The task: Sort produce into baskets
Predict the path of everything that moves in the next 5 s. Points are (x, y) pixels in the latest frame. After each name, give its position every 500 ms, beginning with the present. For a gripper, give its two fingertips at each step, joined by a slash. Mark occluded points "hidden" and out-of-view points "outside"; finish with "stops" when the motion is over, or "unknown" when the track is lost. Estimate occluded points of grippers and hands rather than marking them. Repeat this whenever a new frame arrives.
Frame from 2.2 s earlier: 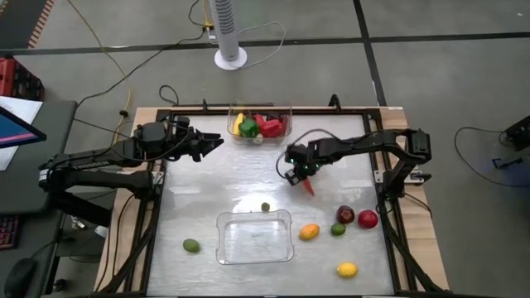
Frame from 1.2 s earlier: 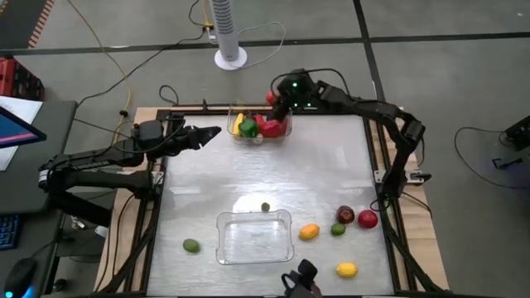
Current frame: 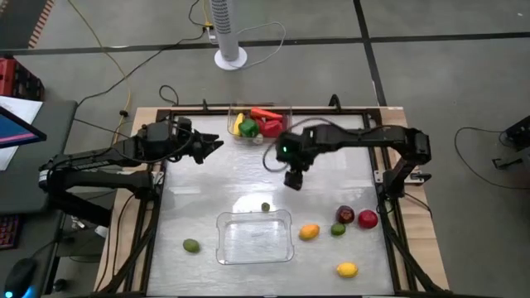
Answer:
dark red apple: (345, 214) hidden hidden hidden hidden (289, 150) (269, 147) (264, 183) (265, 225) (273, 227) (275, 237)
robot's left gripper: (219, 136)/(223, 141) (218, 138)/(223, 145) (219, 139)/(223, 146) (219, 139)/(223, 146) (216, 129)/(221, 135) (214, 120)/(219, 124) (216, 123)/(220, 126) (219, 130)/(222, 134) (215, 168)/(215, 176) (214, 209)/(213, 218) (195, 240)/(196, 254)
robot's right gripper: (286, 184)/(290, 172) (331, 208)/(337, 197) (342, 219)/(348, 200) (343, 221)/(346, 204) (332, 199)/(338, 186) (283, 144)/(289, 133) (266, 138)/(261, 139) (258, 176)/(254, 175) (270, 227)/(271, 216) (268, 228)/(275, 212) (272, 227)/(282, 208)

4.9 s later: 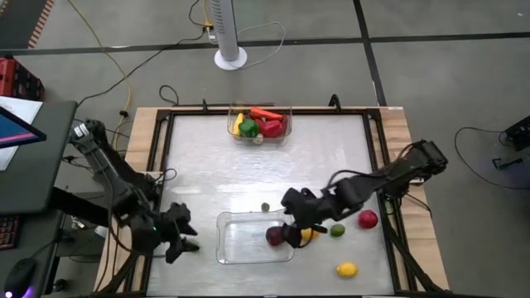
olive-green oval fruit: (191, 246) hidden hidden hidden hidden hidden hidden (216, 251) hidden (259, 243) (258, 242)
robot's left gripper: (198, 235)/(199, 248) (192, 246)/(190, 261) (195, 238)/(194, 254) (176, 238)/(173, 254) (168, 235)/(160, 249) (164, 234)/(157, 248) (164, 240)/(161, 249) (200, 252)/(196, 264) (244, 222)/(244, 233) (252, 227)/(252, 244) (263, 200)/(270, 214)
robot's right gripper: (274, 230)/(284, 211) (264, 229)/(274, 212) (266, 228)/(276, 211) (266, 228)/(276, 211) (266, 228)/(276, 211) (265, 227)/(276, 210) (266, 227)/(276, 210) (266, 224)/(278, 208) (274, 223)/(288, 210) (301, 217)/(317, 207) (302, 206)/(319, 195)

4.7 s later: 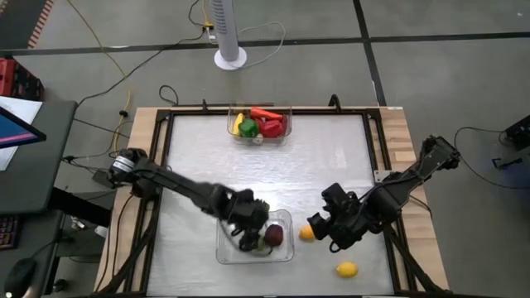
small strawberry: (265, 207) (265, 207) (265, 207) (265, 207) (265, 207) (265, 207) hidden hidden hidden (229, 230) (229, 230)
robot's left gripper: (258, 216)/(260, 235) (263, 189)/(269, 202) (270, 186)/(263, 198) (268, 196)/(258, 203) (271, 202)/(261, 208) (271, 205)/(262, 211) (267, 204)/(262, 207) (273, 195)/(269, 199) (256, 233)/(251, 239) (258, 222)/(256, 235) (257, 181)/(260, 194)
robot's right gripper: (307, 217)/(323, 206) (302, 199)/(319, 188) (320, 184)/(336, 174) (324, 181)/(340, 169) (324, 181)/(339, 171) (321, 181)/(336, 173) (321, 181)/(336, 173) (325, 175)/(341, 167) (329, 189)/(343, 175) (331, 227)/(336, 208) (316, 238)/(314, 216)

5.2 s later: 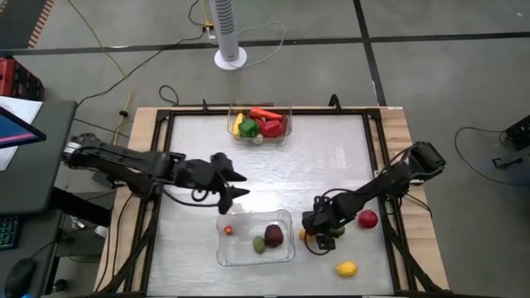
orange mango: (309, 232) (313, 228) (294, 216) (240, 235) stops
green lime: (337, 230) (337, 230) (337, 230) (337, 230) hidden hidden hidden hidden hidden (339, 218) (339, 218)
yellow lemon: (346, 268) (346, 268) (346, 268) (346, 268) (346, 268) (346, 268) (346, 268) (346, 268) (346, 268) (344, 265) (340, 256)
robot's left gripper: (247, 179)/(250, 190) (236, 169)/(239, 180) (236, 157)/(240, 166) (238, 166)/(240, 175) (236, 167)/(238, 177) (236, 165)/(239, 174) (236, 160)/(239, 169) (237, 160)/(240, 170) (237, 163)/(239, 173) stops
robot's right gripper: (317, 239)/(316, 218) (318, 234)/(318, 223) (302, 218)/(303, 205) (304, 225)/(304, 212) (339, 243)/(340, 225) (339, 237)/(339, 218) (330, 231)/(331, 219) (325, 226)/(325, 221) (345, 269)/(344, 250) (346, 279)/(343, 256) (352, 275)/(350, 259)

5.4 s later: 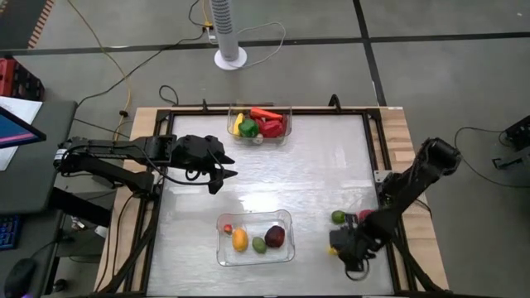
green lime: (339, 218) (339, 218) (339, 218) (339, 218) hidden hidden (301, 207) (286, 214) (266, 223) (263, 225) (263, 225)
yellow lemon: (337, 249) (292, 219) (270, 224) (253, 228) (253, 228) (253, 228) (253, 228) (251, 228) stops
robot's right gripper: (342, 255)/(341, 244) (299, 226)/(297, 213) (280, 230)/(277, 214) (308, 207)/(311, 189) (333, 221)/(339, 207) (339, 223)/(342, 212) (311, 219)/(312, 209) (278, 230)/(278, 217) (318, 217)/(321, 200) (362, 227)/(367, 210) (367, 228)/(371, 209)

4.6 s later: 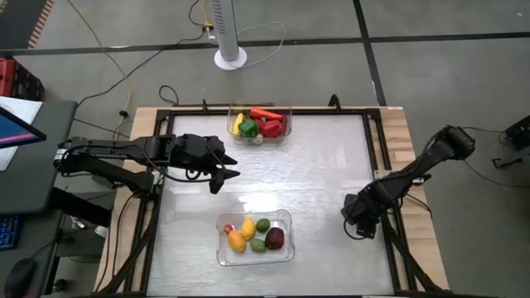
red pomegranate: hidden hidden (336, 217) (287, 204) (271, 222) (265, 231) (262, 235) stops
robot's left gripper: (237, 163)/(240, 173) (237, 163)/(240, 173) (226, 153)/(228, 163) (210, 136)/(211, 146) (197, 145)/(197, 151) (193, 150)/(193, 156) (187, 149)/(188, 154) (187, 150)/(188, 154) (187, 151)/(189, 156) (177, 135)/(183, 140) (184, 139)/(190, 146)
robot's right gripper: (364, 228)/(369, 209) (367, 227)/(371, 210) (335, 228)/(339, 211) (287, 214)/(289, 197) (269, 238)/(269, 218) (281, 227)/(285, 208) (294, 186)/(299, 174) (325, 159)/(328, 150) (346, 157)/(346, 148) (341, 161)/(342, 151) (332, 168)/(334, 161)

